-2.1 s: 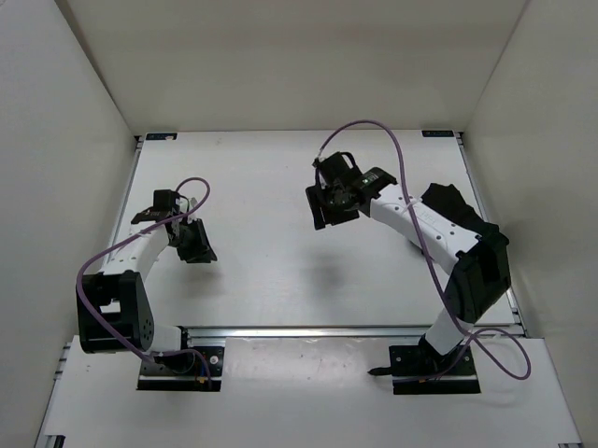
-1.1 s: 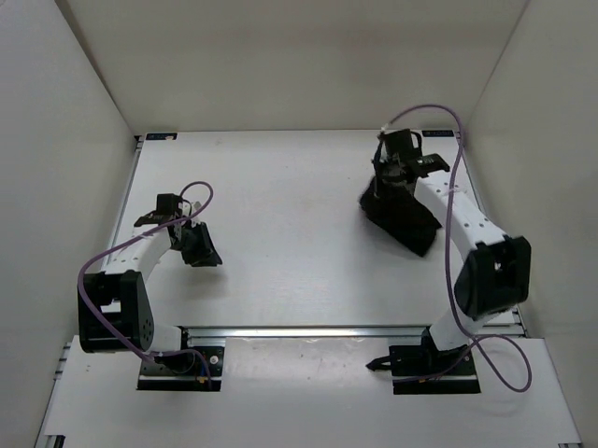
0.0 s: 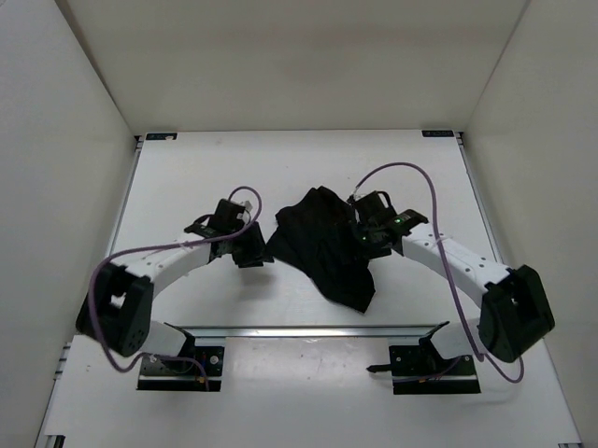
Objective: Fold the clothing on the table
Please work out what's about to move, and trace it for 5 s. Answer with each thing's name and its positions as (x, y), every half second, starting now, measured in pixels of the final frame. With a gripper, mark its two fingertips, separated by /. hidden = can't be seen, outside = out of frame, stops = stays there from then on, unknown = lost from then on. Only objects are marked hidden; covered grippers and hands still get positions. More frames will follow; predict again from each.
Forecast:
black pleated skirt: (324, 246) (326, 249) (326, 248) (324, 221) (307, 243) (306, 243) (302, 244) (306, 234) (312, 189) (303, 182) (302, 166)
robot's left gripper: (261, 263)/(273, 258) (273, 243)/(288, 237) (280, 239)/(280, 239) (238, 204)/(238, 204) (215, 246)/(229, 240) (236, 229)/(250, 220) (249, 214)/(258, 209) (251, 195)/(252, 195) (234, 156)/(235, 155) (236, 101)/(237, 99) (237, 223)/(244, 216)
robot's right gripper: (342, 262)/(365, 258) (340, 276)/(355, 273) (341, 273)/(350, 272) (392, 210)/(392, 210) (406, 232)/(426, 236) (298, 242)/(317, 236) (287, 242)/(289, 241) (323, 203)/(323, 203) (385, 172)/(385, 172) (366, 113)/(366, 113) (374, 216)/(390, 220)

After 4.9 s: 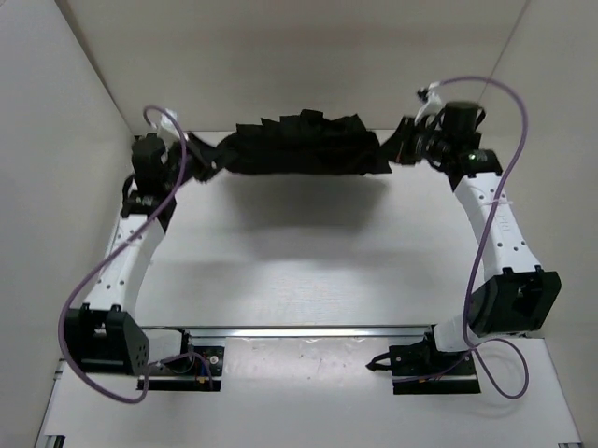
black pleated skirt: (305, 147) (295, 211) (293, 220) (297, 208) (295, 196) (306, 207) (304, 178) (308, 210) (308, 232) (297, 201) (303, 201)
robot's left gripper: (237, 155)/(239, 151) (229, 267)/(244, 257) (238, 286)/(256, 277) (256, 250)/(257, 250) (247, 167)/(247, 166) (249, 123)/(250, 122) (240, 141)/(240, 140) (251, 287)/(251, 287) (251, 280)/(252, 279) (241, 151)/(242, 150) (244, 98)/(245, 97)
robot's right gripper: (375, 155)/(375, 155) (374, 252)/(393, 258) (355, 260)/(368, 264) (354, 245)/(354, 245) (374, 171)/(374, 171) (375, 128)/(375, 128) (375, 156)/(375, 156) (371, 287)/(371, 287) (374, 293)/(374, 293) (388, 181)/(388, 181) (393, 130)/(393, 130)

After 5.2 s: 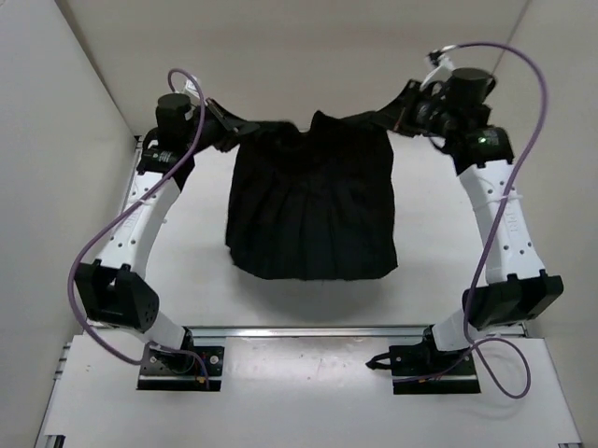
black pleated skirt: (311, 201) (300, 168) (284, 181) (266, 170) (232, 199) (243, 213) (242, 215) (267, 190) (289, 169) (294, 156) (304, 166)
robot's left gripper: (259, 122)/(259, 121) (246, 147)/(246, 146) (258, 110)/(259, 110) (263, 114)/(264, 113) (265, 168)/(266, 167) (261, 175)/(262, 174) (260, 177)/(261, 176) (250, 154)/(251, 153) (234, 119)/(235, 118) (249, 121)/(250, 120) (251, 139)/(251, 138)
robot's right gripper: (373, 120)/(373, 120) (400, 143)/(400, 143) (355, 131)/(355, 131) (377, 115)/(377, 115) (321, 201)/(335, 208) (311, 232)/(329, 244) (302, 244)/(310, 247) (326, 203)/(326, 203) (379, 140)/(379, 140) (369, 134)/(369, 134) (369, 151)/(369, 151)

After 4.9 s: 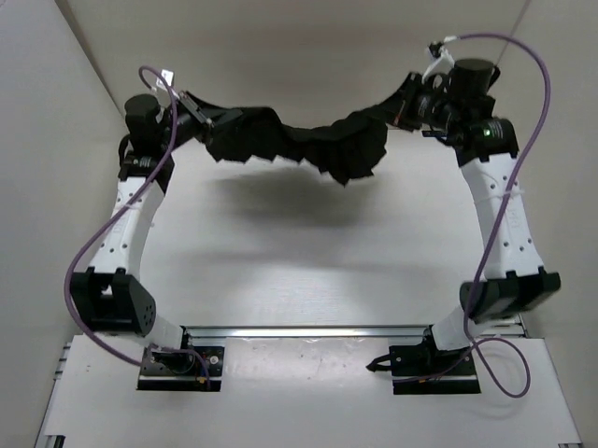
black pleated skirt: (301, 142) (316, 245) (318, 262) (316, 230) (316, 228) (317, 226) (330, 231) (301, 234) (296, 233) stops
robot's left gripper: (245, 111)/(245, 110) (254, 288)/(255, 287) (257, 293)/(257, 292) (257, 201)/(261, 185) (233, 221)/(242, 206) (250, 236)/(250, 236) (275, 262)/(275, 262) (274, 259)/(274, 259) (272, 261)/(272, 261) (263, 266)/(269, 259) (252, 261)/(259, 248)
robot's right gripper: (368, 116)/(368, 116) (372, 285)/(372, 285) (382, 303)/(382, 303) (372, 193)/(386, 202) (374, 250)/(391, 262) (377, 259)/(377, 259) (406, 226)/(406, 226) (291, 238)/(291, 238) (275, 255)/(275, 255) (269, 255)/(272, 253) (279, 256)/(292, 248)

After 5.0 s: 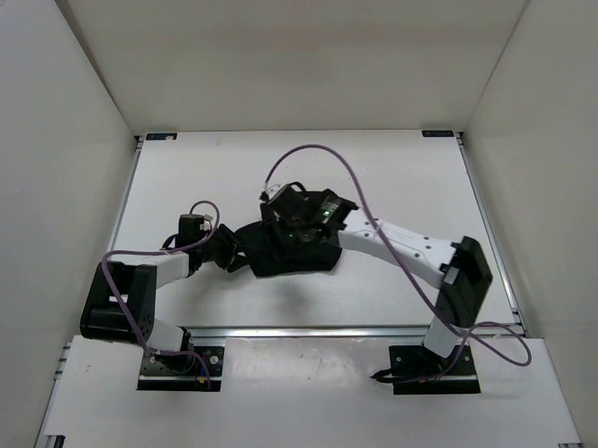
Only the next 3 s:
black pleated skirt: (293, 234) (292, 236) (290, 237) (288, 238) (287, 240) (294, 237) (313, 229)
robot's left gripper: (252, 261)/(259, 248) (244, 259)/(254, 247) (255, 254)/(255, 254) (255, 254)/(255, 254) (253, 255)/(254, 254) (226, 230)/(229, 226) (217, 226)/(220, 221)
robot's right gripper: (279, 256)/(293, 248) (287, 245)/(306, 235) (292, 243)/(292, 243) (268, 238)/(268, 238) (275, 267)/(275, 267) (286, 258)/(288, 257) (294, 246)/(307, 239)

